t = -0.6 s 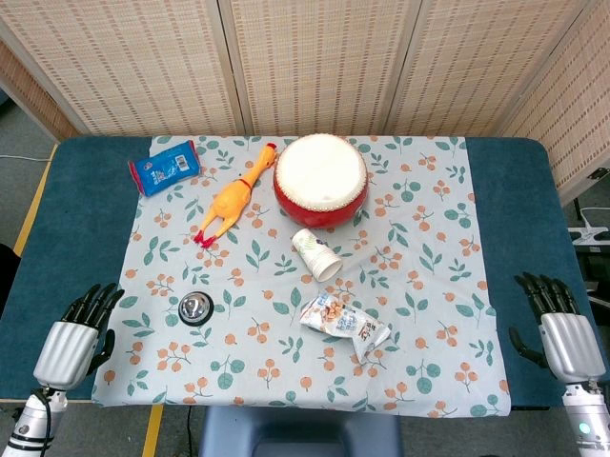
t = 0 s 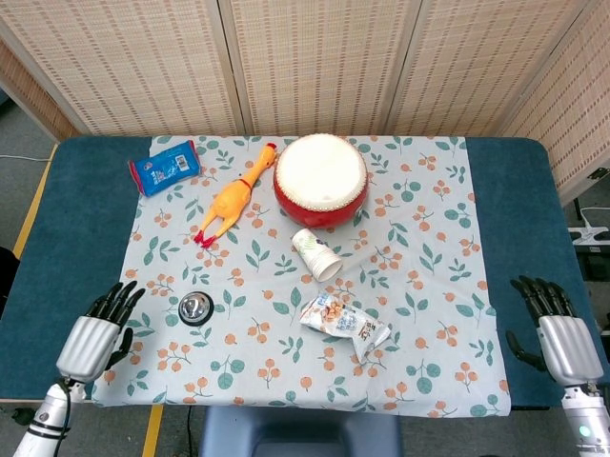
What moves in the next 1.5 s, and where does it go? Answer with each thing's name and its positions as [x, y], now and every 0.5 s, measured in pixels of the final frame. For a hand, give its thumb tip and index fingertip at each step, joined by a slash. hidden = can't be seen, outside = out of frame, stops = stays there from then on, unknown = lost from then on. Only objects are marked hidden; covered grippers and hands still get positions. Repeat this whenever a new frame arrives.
left five-fingered robot hand: [129, 329]/[144, 289] [182, 315]/[199, 278] [211, 315]/[226, 279] [214, 312]/[228, 277]
right five-fingered robot hand: [508, 332]/[512, 281] [504, 335]/[506, 285] [500, 338]/[500, 289] [498, 340]/[497, 290]

